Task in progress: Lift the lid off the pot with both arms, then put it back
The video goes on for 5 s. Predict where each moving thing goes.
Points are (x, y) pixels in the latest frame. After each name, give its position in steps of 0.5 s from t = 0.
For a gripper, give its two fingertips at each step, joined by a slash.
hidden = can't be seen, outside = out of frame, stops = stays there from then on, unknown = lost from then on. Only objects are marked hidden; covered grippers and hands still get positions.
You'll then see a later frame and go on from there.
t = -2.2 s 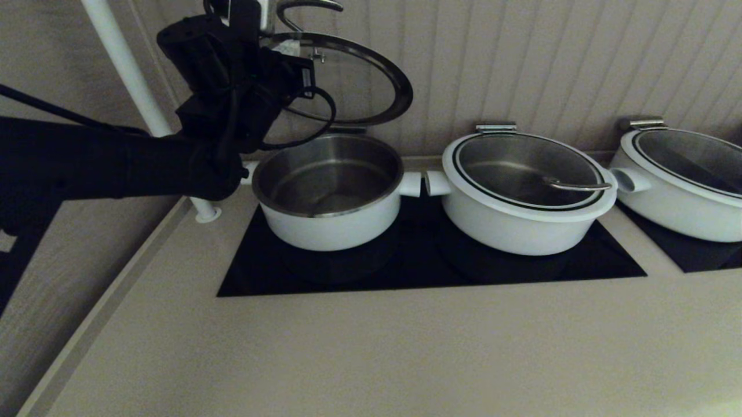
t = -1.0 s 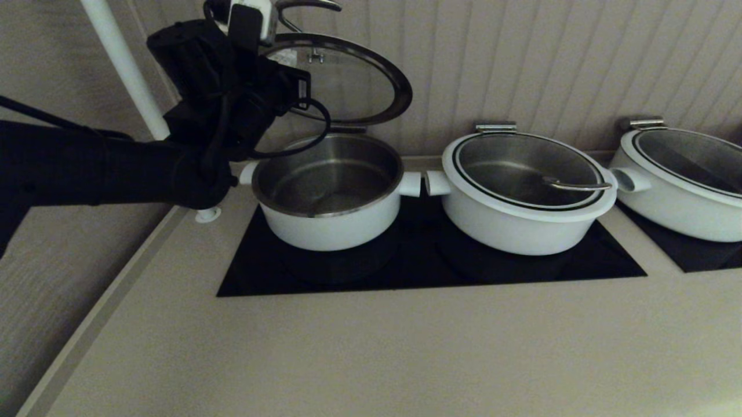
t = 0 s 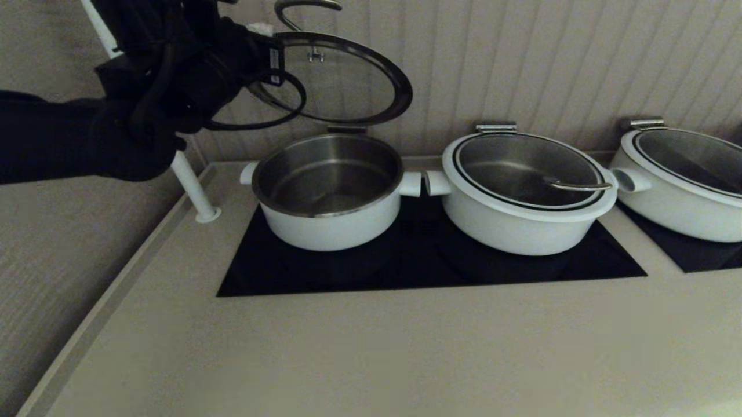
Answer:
glass pot lid with white rim: (325, 78) (325, 78) (325, 78) (325, 78) (324, 78) (324, 80) (323, 85) (323, 89) (323, 89) (323, 99) (323, 108)
robot's left gripper: (269, 27)/(271, 27) (272, 4)/(274, 4) outside (290, 10)/(292, 10) (290, 19)/(292, 19) (291, 25)/(293, 26) (291, 38)/(293, 38) (289, 46)/(291, 46) (286, 42)/(288, 43) (285, 58)/(288, 59) (286, 76)/(287, 77)

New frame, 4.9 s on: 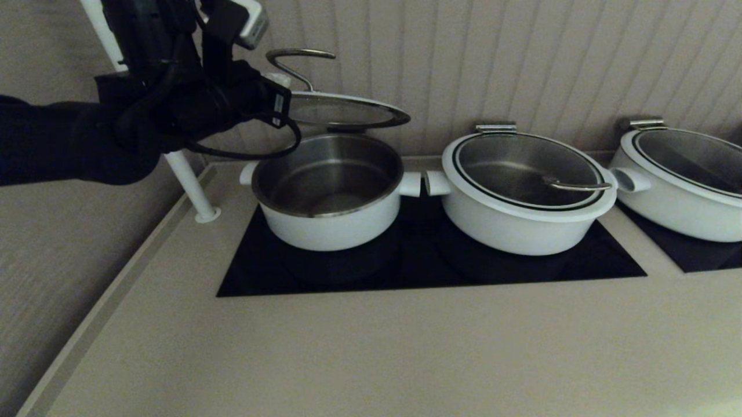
glass pot lid with white rim: (323, 107) (323, 111) (324, 118) (325, 125) (325, 133) (327, 142) (328, 150) (328, 153) (329, 158) (330, 164) (330, 170)
robot's left gripper: (286, 76)/(288, 77) (286, 86)/(288, 87) (287, 106)/(288, 107) (285, 115)/(287, 116) (286, 129)/(288, 129) (287, 145)/(288, 145) (287, 157)/(289, 158) (290, 163)/(291, 164) (293, 174)/(295, 175) (291, 187)/(293, 188) (291, 200)/(293, 201)

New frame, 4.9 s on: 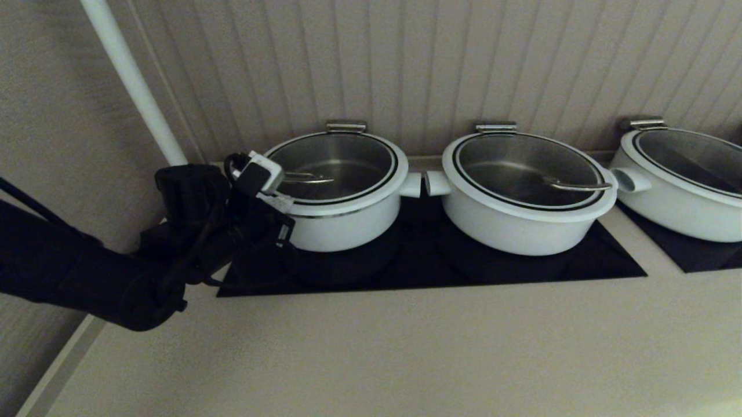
robot's left gripper: (291, 199)/(293, 199) (291, 209)/(292, 210) (287, 209)/(288, 210) (280, 212)/(281, 213) (268, 215)/(269, 216) (238, 216)/(240, 216) (215, 230)/(217, 231) (182, 261)/(184, 262) (138, 326)/(141, 327) (81, 412)/(84, 413) outside

